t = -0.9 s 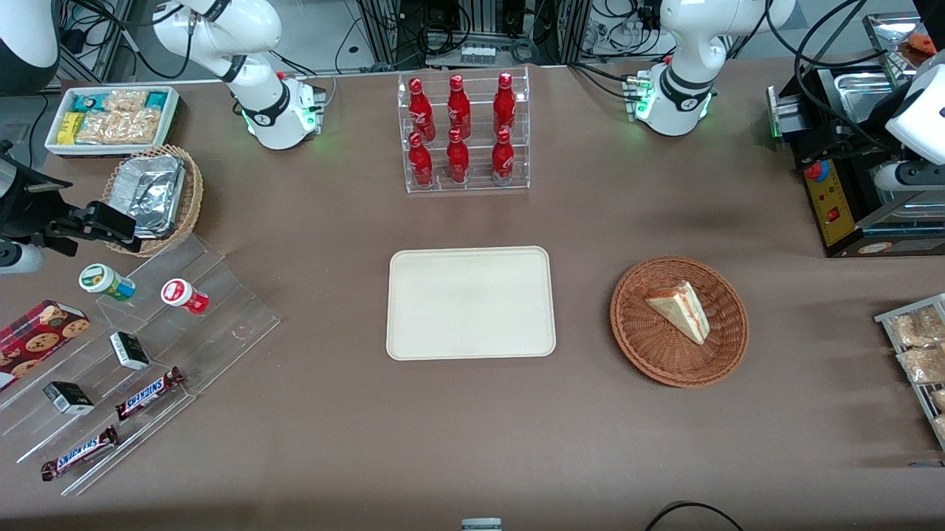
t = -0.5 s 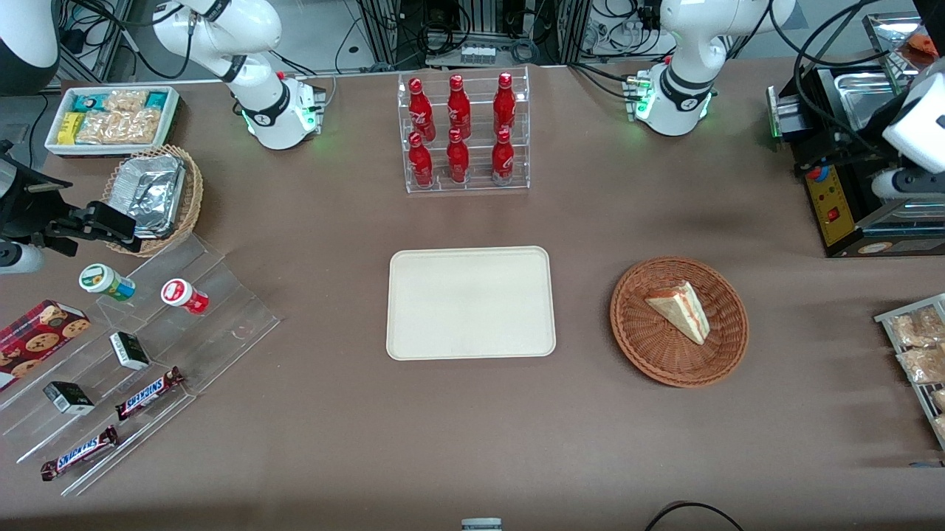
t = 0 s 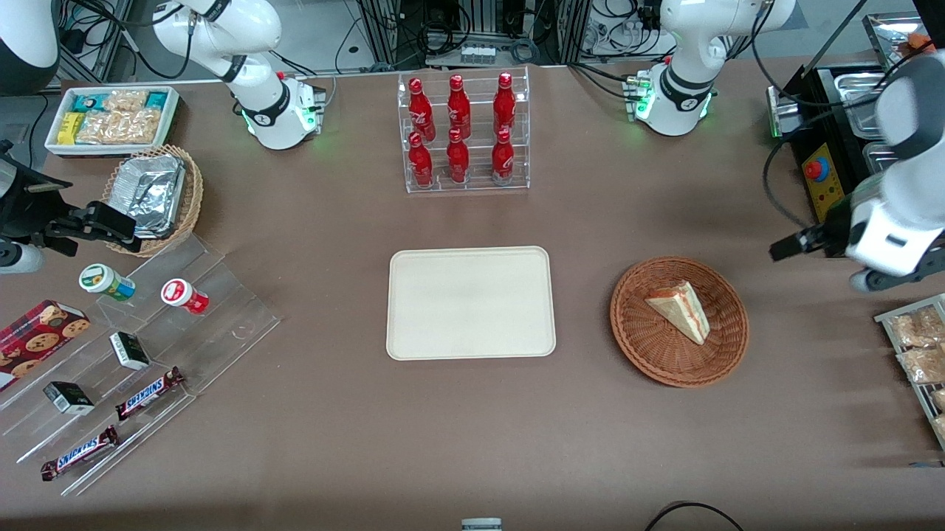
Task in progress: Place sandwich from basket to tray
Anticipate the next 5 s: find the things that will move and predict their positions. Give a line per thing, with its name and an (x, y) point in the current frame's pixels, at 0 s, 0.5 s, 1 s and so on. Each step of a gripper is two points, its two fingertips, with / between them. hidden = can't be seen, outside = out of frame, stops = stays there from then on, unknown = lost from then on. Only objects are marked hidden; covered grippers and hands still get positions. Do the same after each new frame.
triangular sandwich: (681, 310) (681, 310) (683, 311) (686, 312) (693, 309) (641, 291) (532, 294) (469, 295) stops
gripper: (774, 256)/(821, 239) (724, 287)/(754, 258) (680, 306)/(703, 276) (668, 310)/(687, 285) (685, 297)/(694, 289) (640, 268)/(647, 264) (516, 267)/(524, 266) (469, 273)/(476, 273) (468, 281)/(479, 281) (484, 280)/(526, 270) (608, 258)/(660, 237)

